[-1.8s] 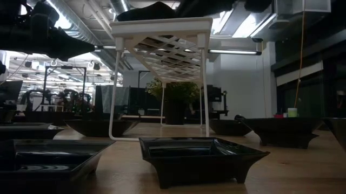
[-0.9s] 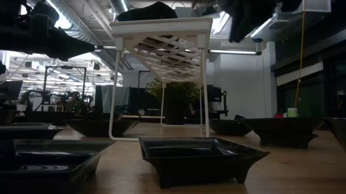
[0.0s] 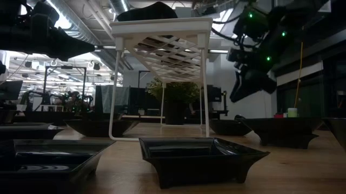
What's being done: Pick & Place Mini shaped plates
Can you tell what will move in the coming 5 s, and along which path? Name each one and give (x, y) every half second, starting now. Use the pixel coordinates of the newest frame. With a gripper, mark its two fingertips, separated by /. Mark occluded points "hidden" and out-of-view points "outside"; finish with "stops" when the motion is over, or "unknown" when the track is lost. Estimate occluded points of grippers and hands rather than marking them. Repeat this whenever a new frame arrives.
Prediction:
black rounded mini plate: hidden hidden hidden hidden hidden hidden hidden (221, 108) (221, 89) (211, 62) (195, 45)
robot's right gripper: (227, 100)/(226, 97) (227, 107)/(227, 104) (226, 117)/(225, 114) (225, 118)/(225, 115) (224, 118)/(224, 115) (224, 125)/(224, 122) (223, 122)/(223, 121) (222, 115)/(222, 115) (223, 86)/(224, 86) (215, 56)/(215, 56) (206, 39)/(206, 39)

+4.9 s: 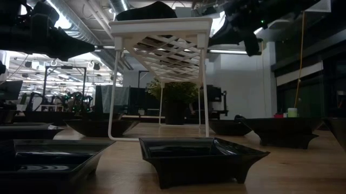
black rounded mini plate: (198, 44) (184, 47) (180, 54) stops
robot's right gripper: (207, 40)/(207, 40) (201, 46)/(201, 45) (195, 48)/(194, 48) (195, 49)/(195, 48) (196, 51)/(194, 48) (194, 47)/(192, 43) (191, 41)/(191, 40) (198, 35)/(198, 35) (199, 49)/(199, 49) (195, 52)/(195, 52) (207, 60)/(207, 60)

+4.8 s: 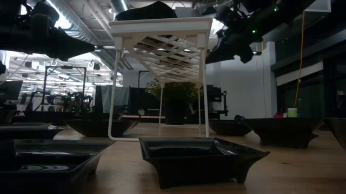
robot's right gripper: (201, 60)/(201, 60) (225, 61)/(224, 60) (242, 71)/(242, 71) (275, 88)/(275, 88) (279, 94)/(278, 94) (282, 105)/(281, 104) (285, 120)/(284, 117) (281, 127)/(280, 123) (279, 126)/(279, 123) (280, 124)/(280, 123) (263, 98)/(263, 98)

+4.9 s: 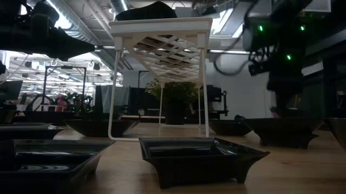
black rounded mini plate: (287, 113) (243, 73) (207, 54) (184, 39) (182, 40) (179, 41) stops
robot's right gripper: (271, 107)/(271, 107) (231, 64)/(232, 64) (201, 41)/(201, 41) (187, 25)/(187, 25) (182, 31)/(182, 31) (180, 31)/(180, 31) (179, 29)/(181, 31) (180, 31)/(181, 32) (190, 40)/(190, 41) (217, 38)/(215, 40) (282, 12)/(275, 20)

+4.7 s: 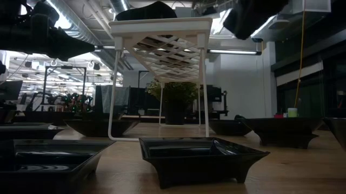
black mini plate: hidden hidden hidden hidden hidden hidden hidden hidden hidden (339, 22) (289, 18)
robot's right gripper: (238, 30)/(234, 34) outside/(306, 5) outside outside outside outside outside outside outside outside (311, 9)/(311, 9)

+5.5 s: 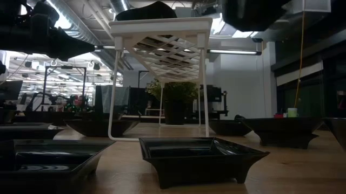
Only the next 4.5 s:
black mini plate: (247, 13) (208, 8) (183, 5) (170, 3) (163, 4) (158, 8) (157, 9) (155, 10) stops
robot's right gripper: (256, 15)/(255, 15) (211, 16)/(211, 16) (191, 1)/(191, 1) outside outside (170, 1)/(169, 1) (171, 2)/(169, 0) (171, 1)/outside (174, 3)/outside (203, 3)/(193, 3)

